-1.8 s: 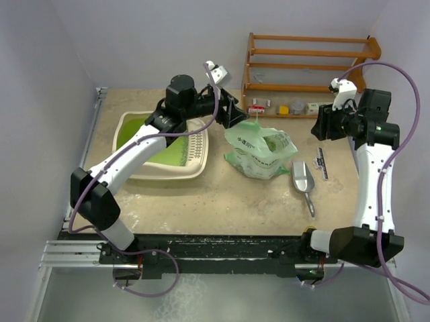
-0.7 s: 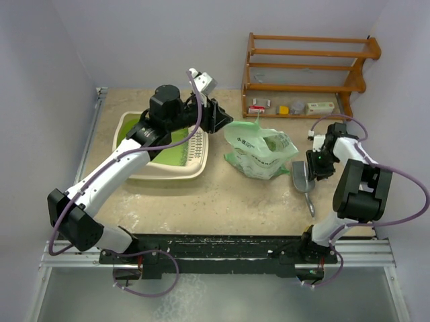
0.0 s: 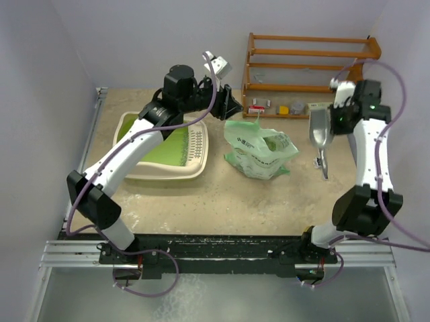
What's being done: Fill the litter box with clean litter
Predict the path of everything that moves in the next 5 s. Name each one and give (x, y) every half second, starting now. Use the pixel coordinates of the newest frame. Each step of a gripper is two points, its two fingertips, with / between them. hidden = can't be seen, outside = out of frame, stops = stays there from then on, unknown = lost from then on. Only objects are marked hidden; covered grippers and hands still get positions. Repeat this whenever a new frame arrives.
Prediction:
metal scoop: (321, 138) (305, 134) (297, 134) (290, 134) (289, 134) (290, 135) (290, 138) (289, 144) (288, 151) stops
robot's left gripper: (235, 99)/(243, 107) (249, 100)/(255, 109) (261, 104)/(266, 113) (270, 100)/(273, 105) (270, 110)/(273, 114) (274, 119)/(275, 119) (272, 117)/(273, 117) (268, 115)/(268, 115) (264, 110)/(266, 112) (256, 106)/(260, 109) (250, 109)/(254, 112)
robot's right gripper: (332, 133)/(333, 133) (312, 123)/(313, 123) (299, 119)/(300, 119) (296, 124)/(297, 124) (295, 123)/(296, 122) (297, 123)/(297, 123) (297, 122)/(300, 118) (296, 115)/(304, 107) (317, 133)/(332, 126) (314, 146)/(328, 147) (313, 155)/(318, 159)

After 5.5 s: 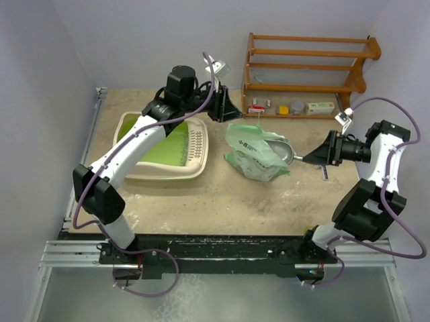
metal scoop: (288, 154) (288, 154) (288, 154) (288, 153) (286, 148) (284, 140) (282, 133) (281, 132) (281, 132) (283, 136) (285, 138)
robot's left gripper: (239, 111)/(242, 114) (237, 115)/(241, 118) (236, 114)/(240, 117) (236, 115)/(240, 118) (237, 115)/(240, 118) (235, 117)/(240, 124) (230, 116)/(236, 125) (233, 116)/(240, 128) (235, 116)/(243, 129) (228, 108)/(235, 121) (238, 122)/(240, 130)
robot's right gripper: (304, 158)/(309, 159) (304, 160)/(307, 160) (303, 163)/(307, 163) (299, 162)/(302, 162) (300, 160)/(301, 160) (301, 142)/(303, 142) (295, 135)/(298, 135) (295, 131)/(297, 130) (294, 134)/(297, 134) (295, 139)/(298, 138) (296, 139)/(299, 138)

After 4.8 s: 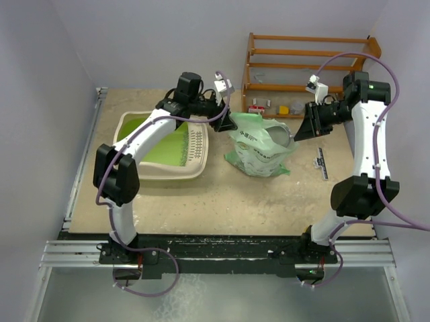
robot's left gripper: (233, 116)/(237, 127) (243, 125)/(244, 127) (255, 132)/(255, 133) (254, 129)/(254, 130) (256, 129)/(256, 130) (254, 135)/(255, 136) (254, 135)/(255, 136) (254, 134)/(254, 135) (254, 134)/(254, 135) (252, 132)/(253, 133) (247, 122)/(253, 130)
robot's right gripper: (296, 139)/(299, 138) (299, 141)/(302, 141) (293, 145)/(296, 144) (291, 146)/(295, 145) (287, 150)/(292, 148) (282, 162)/(287, 161) (276, 164)/(282, 164) (267, 161)/(271, 162) (267, 154)/(269, 156) (271, 150)/(273, 151) (278, 143)/(279, 144)

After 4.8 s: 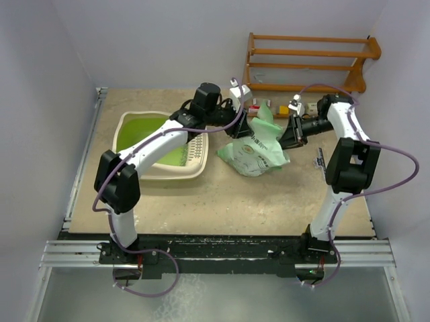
metal scoop: hidden hidden (283, 133) (287, 134) (288, 137) (288, 139) (285, 142) (285, 143) (288, 142) (290, 136) (291, 121)
robot's left gripper: (249, 126)/(253, 133) (244, 118)/(251, 128) (239, 111)/(248, 121) (239, 113)/(248, 123) (239, 113)/(248, 123) (239, 110)/(249, 122) (240, 109)/(249, 121) (245, 111)/(255, 126) (257, 111)/(266, 128) (260, 111)/(268, 128) (259, 100)/(270, 119)
robot's right gripper: (275, 147)/(277, 148) (282, 139)/(283, 141) (290, 136)/(291, 137) (298, 140)/(299, 141) (300, 141)/(302, 142) (302, 142)/(304, 142) (294, 147)/(297, 147) (293, 146)/(296, 145) (297, 140)/(301, 139) (302, 142)/(306, 140) (306, 122)/(311, 119)

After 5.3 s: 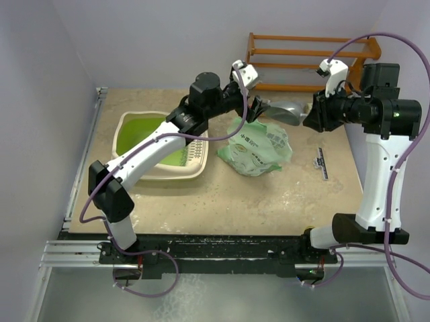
metal scoop: (292, 113) (277, 100) (265, 93) (260, 95) (259, 98) (260, 99) (262, 101) (262, 101) (260, 98) (258, 100) (257, 98)
robot's left gripper: (255, 85)/(269, 104) (234, 73)/(249, 89) (228, 87)/(240, 103) (219, 82)/(234, 101) (234, 81)/(242, 97) (240, 85)/(244, 94) (245, 93)/(245, 95) (247, 93)/(247, 94) (246, 89)/(246, 89) (247, 95)/(247, 95) (245, 94)/(245, 93)
robot's right gripper: (306, 121)/(311, 118) (294, 101)/(298, 99) (286, 97)/(289, 95) (283, 102)/(285, 100) (282, 104)/(284, 103) (282, 105)/(284, 104) (283, 107)/(285, 105) (281, 106)/(284, 106) (280, 102)/(282, 102) (279, 97)/(281, 96) (278, 100)/(282, 100)

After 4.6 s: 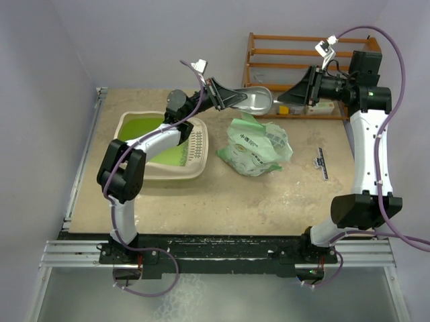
metal scoop: (258, 101) (257, 97) (255, 94) (255, 93) (259, 95) (264, 98) (267, 99) (268, 102) (274, 107) (293, 109) (295, 120)
robot's left gripper: (246, 95)/(246, 95) (245, 93)/(245, 93) (238, 84)/(239, 83) (235, 85)/(235, 85) (241, 88)/(241, 88) (246, 91)/(247, 90) (248, 93)/(249, 92) (250, 94)/(250, 94) (231, 92)/(241, 89) (228, 88)/(240, 96) (227, 103)/(235, 115)
robot's right gripper: (278, 97)/(281, 97) (278, 102)/(282, 102) (296, 91)/(301, 94) (295, 84)/(297, 88) (291, 95)/(293, 99) (284, 99)/(287, 102) (284, 101)/(286, 103) (285, 103)/(287, 104) (287, 105)/(290, 107) (305, 105)/(310, 105) (322, 133)/(328, 132)

